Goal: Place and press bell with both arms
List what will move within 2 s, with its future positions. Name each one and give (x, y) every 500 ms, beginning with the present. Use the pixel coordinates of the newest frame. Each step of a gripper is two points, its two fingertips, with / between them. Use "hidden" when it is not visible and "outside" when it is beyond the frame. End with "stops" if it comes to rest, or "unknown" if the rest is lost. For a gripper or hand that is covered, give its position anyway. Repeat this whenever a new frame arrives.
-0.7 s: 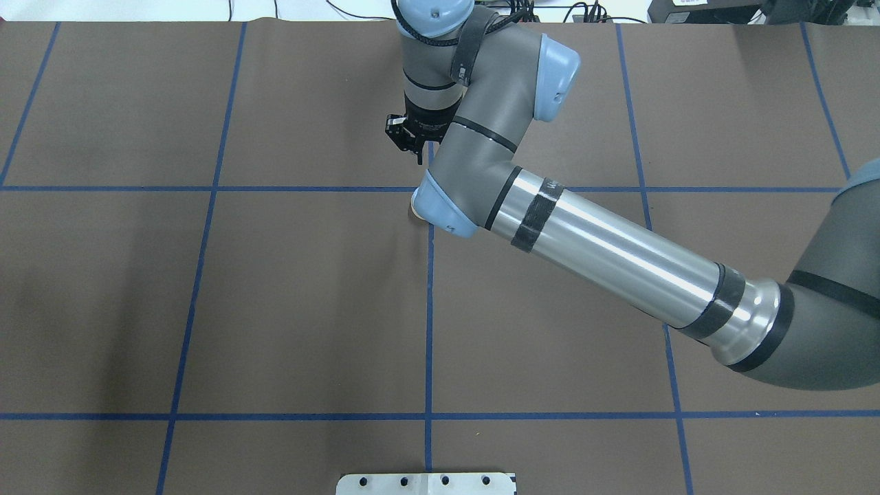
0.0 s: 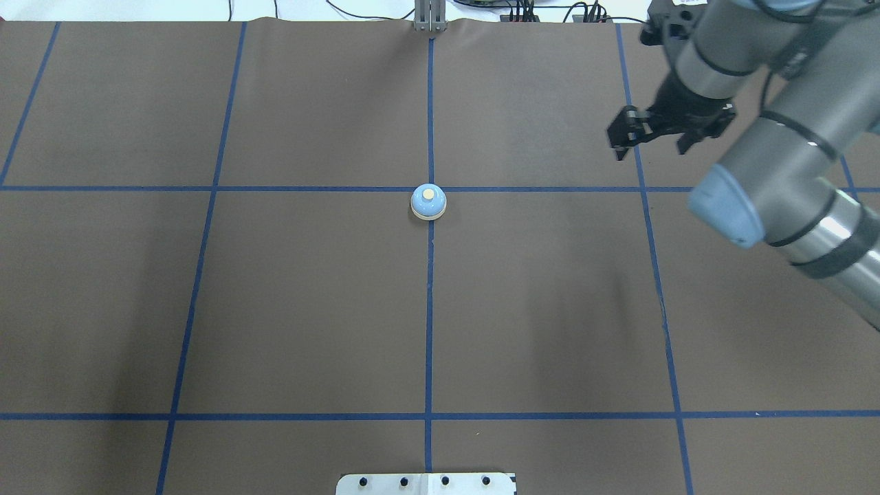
robot's right gripper: (610, 156)/(665, 152) (808, 180)/(860, 169) outside outside outside

